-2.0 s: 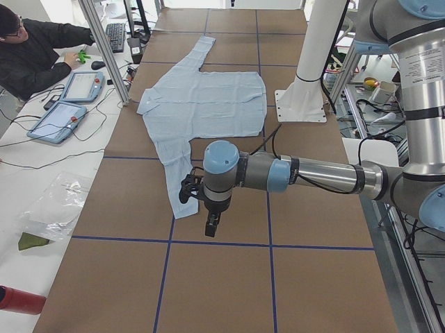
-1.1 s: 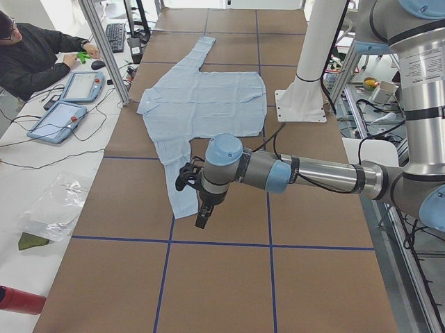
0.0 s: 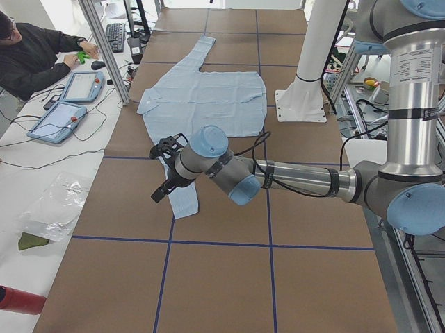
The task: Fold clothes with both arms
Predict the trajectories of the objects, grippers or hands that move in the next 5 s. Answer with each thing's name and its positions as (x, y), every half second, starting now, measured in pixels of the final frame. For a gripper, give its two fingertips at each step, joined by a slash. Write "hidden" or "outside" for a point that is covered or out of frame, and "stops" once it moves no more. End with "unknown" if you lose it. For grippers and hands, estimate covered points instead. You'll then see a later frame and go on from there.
robot's right gripper: (211, 5)/outside (204, 17)/(201, 11) (204, 31)/(201, 25) (205, 36)/(203, 31) (205, 37)/(204, 34) (205, 39)/(203, 36) (205, 38)/(205, 37) (205, 38)/(205, 37) (203, 37)/(203, 37) (199, 35)/(199, 35) (195, 30)/(195, 30)

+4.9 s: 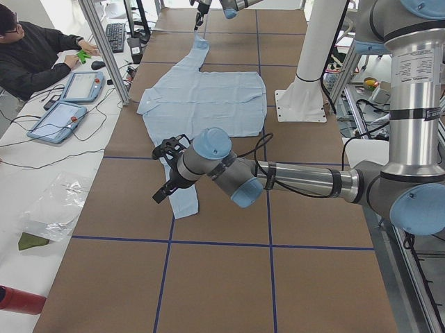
robot's left gripper: (158, 199)/(177, 184) (158, 199)/(177, 184) (158, 201)/(177, 185) (158, 202)/(177, 186) (159, 203)/(178, 188) (160, 205)/(179, 189) (161, 205)/(179, 189) (155, 207)/(175, 191) (163, 202)/(179, 184) (178, 196)/(187, 178) (187, 207)/(193, 191)
robot's right gripper: (196, 31)/(196, 31) (192, 27)/(192, 26) (185, 43)/(185, 43) (174, 63)/(174, 62) (167, 77)/(167, 77) (175, 93)/(175, 93) (171, 96)/(174, 92) (160, 84)/(168, 75) (165, 56)/(169, 48) (179, 26)/(179, 20) (182, 23)/(182, 16)

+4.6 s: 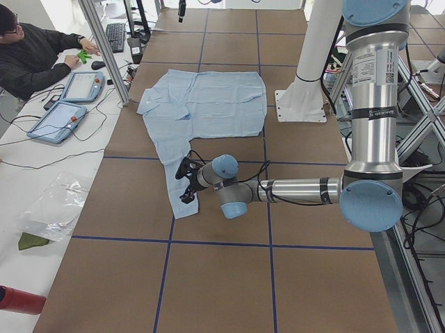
light blue shirt: (198, 117) (198, 117) (198, 117) (198, 117) (198, 117) (198, 117) (198, 116) (198, 114) (199, 111) (201, 108) (202, 105)
robot's left gripper: (182, 198)/(189, 180) (188, 210)/(193, 195) (191, 215)/(195, 202) (194, 215)/(197, 204) (195, 213)/(197, 204) (196, 212)/(198, 204) (198, 205)/(198, 205) (193, 174)/(193, 174) (181, 129)/(181, 129) (176, 85)/(176, 85) (185, 70)/(185, 70)

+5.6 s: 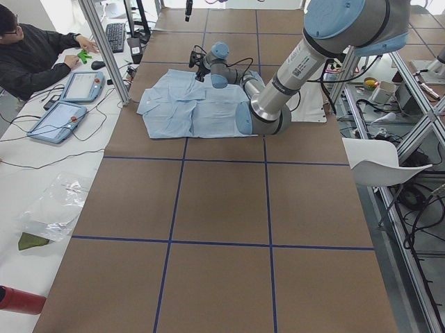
robot's left gripper: (197, 78)/(197, 76) (198, 78)/(200, 65) (188, 90)/(192, 77) (177, 106)/(185, 93) (170, 118)/(182, 106) stops
robot's right gripper: (187, 23)/(187, 17) (188, 24)/(188, 18) (189, 37)/(190, 30) (190, 61)/(190, 52) (183, 87)/(183, 75) (189, 99)/(188, 85) (191, 101)/(189, 87) stops

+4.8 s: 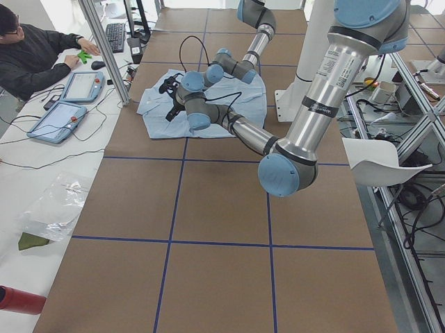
robot's left gripper: (171, 119)/(182, 107) (171, 119)/(182, 107) (170, 119)/(182, 106) (171, 118)/(182, 106) (171, 118)/(182, 106) (171, 118)/(182, 106) (171, 118)/(182, 106) (171, 118)/(182, 106) (172, 117)/(183, 104) (193, 114)/(201, 99) (225, 123)/(228, 108)
robot's right gripper: (193, 101)/(191, 87) (192, 100)/(190, 86) (192, 101)/(190, 86) (193, 102)/(191, 87) (194, 101)/(192, 87) (192, 100)/(190, 85) (184, 91)/(181, 76) (176, 81)/(172, 67) (176, 80)/(174, 67) (197, 66)/(197, 58) (221, 59)/(222, 52)

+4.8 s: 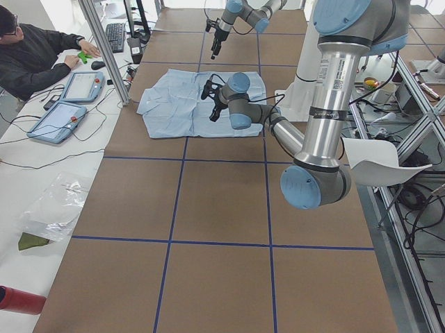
robot's left gripper: (210, 118)/(216, 102) (243, 127)/(243, 112) (260, 136)/(257, 123) (260, 135)/(259, 131) (259, 133)/(259, 133) (259, 132)/(259, 132) (259, 130)/(259, 130) (258, 129)/(258, 129) stops
robot's right gripper: (211, 61)/(212, 53) (230, 60)/(230, 53) (235, 60)/(235, 54) (236, 61)/(236, 54) (236, 61)/(236, 55) (240, 64)/(240, 58) (247, 68)/(248, 62) (251, 71)/(252, 67) (252, 73)/(252, 69) (253, 75)/(253, 72) (254, 76)/(254, 74)

